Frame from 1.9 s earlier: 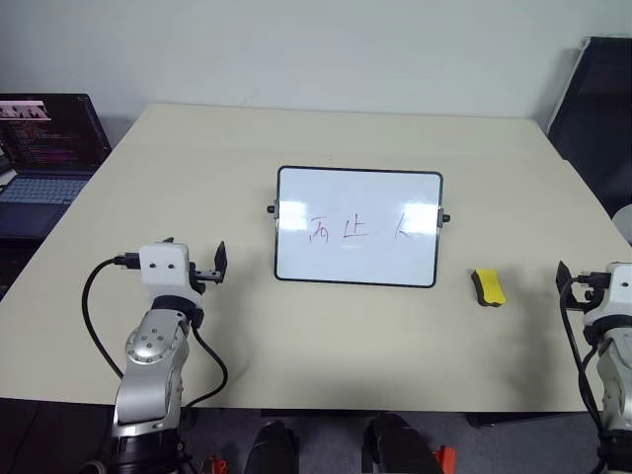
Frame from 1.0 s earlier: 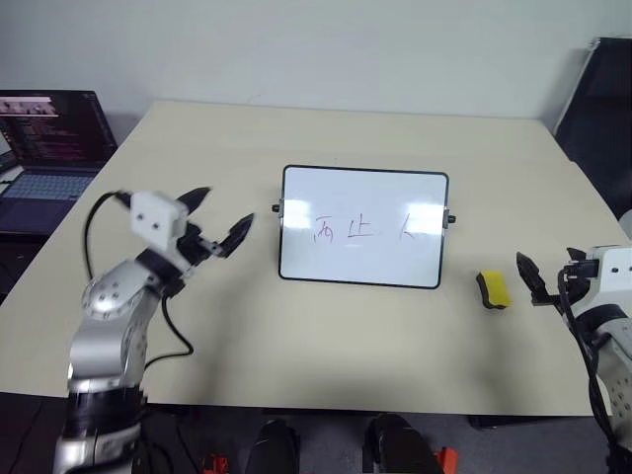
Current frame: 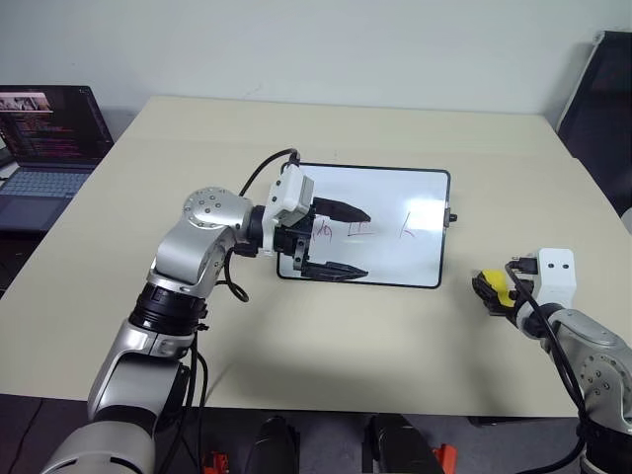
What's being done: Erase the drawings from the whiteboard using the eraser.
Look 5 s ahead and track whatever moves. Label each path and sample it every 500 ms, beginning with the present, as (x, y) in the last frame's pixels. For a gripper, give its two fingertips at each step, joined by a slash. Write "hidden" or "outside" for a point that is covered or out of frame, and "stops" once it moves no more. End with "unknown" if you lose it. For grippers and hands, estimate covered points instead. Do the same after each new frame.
yellow and black eraser: (492, 288) (492, 288) (496, 288) (471, 273) (440, 255) (408, 236) (405, 249) (419, 248) (416, 247) (408, 246) (392, 244)
left gripper: (371, 219)/(368, 274) (366, 230)/(363, 284) (343, 233)/(349, 281) (335, 233)/(346, 279) (331, 232)/(345, 277) (327, 231)/(344, 275) (313, 247)/(329, 288) (312, 251)/(327, 292) (306, 247)/(323, 287) (298, 243)/(317, 281) (265, 233)/(290, 267)
right gripper: (472, 279)/(512, 275) (479, 277)/(503, 276) (481, 278)/(503, 276) (457, 267)/(477, 261) (427, 252)/(445, 244) (396, 238)/(412, 226) (394, 251)/(410, 239) (409, 251)/(424, 238) (405, 249)/(420, 236) (395, 247)/(411, 234) (373, 242)/(393, 230)

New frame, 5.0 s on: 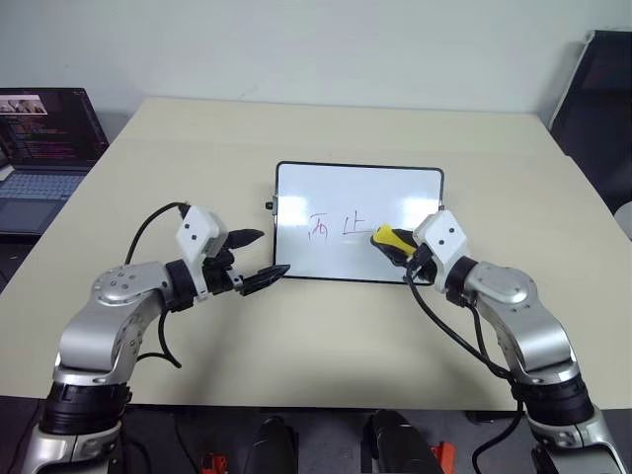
yellow and black eraser: (392, 244) (387, 252) (387, 261) (386, 261) (386, 259) (359, 212) (358, 234) (369, 226) (371, 235) (379, 238) (388, 231)
left gripper: (265, 233)/(290, 267) (248, 240)/(276, 271) (252, 247)/(278, 280) (252, 244)/(278, 276) (257, 247)/(281, 280) (264, 248)/(285, 283) (272, 240)/(293, 278) (273, 242)/(293, 279) (273, 245)/(293, 281) (272, 248)/(292, 284) (267, 250)/(289, 284)
right gripper: (373, 242)/(393, 230) (368, 252)/(387, 238) (366, 261)/(386, 248) (365, 261)/(384, 248) (365, 259)/(383, 245) (345, 214)/(360, 199) (351, 241)/(362, 225) (360, 232)/(373, 216) (363, 242)/(374, 225) (372, 246)/(383, 228) (377, 236)/(391, 220)

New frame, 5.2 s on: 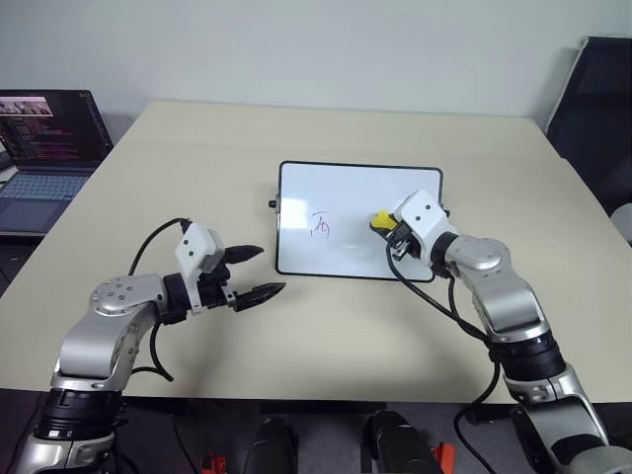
yellow and black eraser: (390, 228) (377, 254) (375, 266) (357, 246) (331, 225) (326, 236) (332, 225) (343, 211) (358, 210) (391, 243) (463, 274)
left gripper: (265, 250)/(286, 283) (233, 241)/(261, 269) (234, 249)/(262, 277) (239, 244)/(267, 274) (250, 247)/(276, 280) (253, 247)/(278, 281) (255, 248)/(280, 282) (257, 250)/(282, 283) (258, 249)/(283, 283) (269, 243)/(292, 279) (327, 231)/(339, 277)
right gripper: (376, 230)/(392, 216) (357, 254)/(377, 239) (355, 268)/(373, 253) (339, 249)/(356, 233) (321, 230)/(332, 213) (321, 246)/(328, 226) (326, 235)/(334, 215) (336, 221)/(346, 201) (350, 218)/(361, 200) (382, 249)/(395, 233) (450, 272)/(471, 264)

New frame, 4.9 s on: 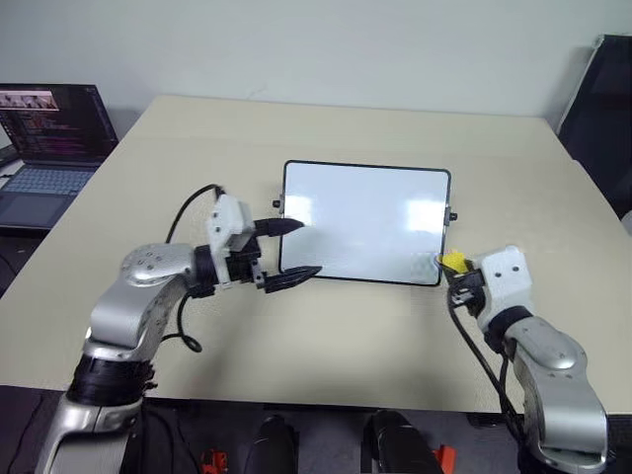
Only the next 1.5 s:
yellow and black eraser: (457, 272) (484, 284) (494, 290) (493, 288)
left gripper: (305, 224)/(322, 268) (399, 253)/(392, 306) (411, 264)/(402, 317) (389, 266)/(387, 316)
right gripper: (444, 271)/(465, 262) (471, 277)/(492, 274) (480, 280)/(504, 277) (476, 275)/(512, 274)

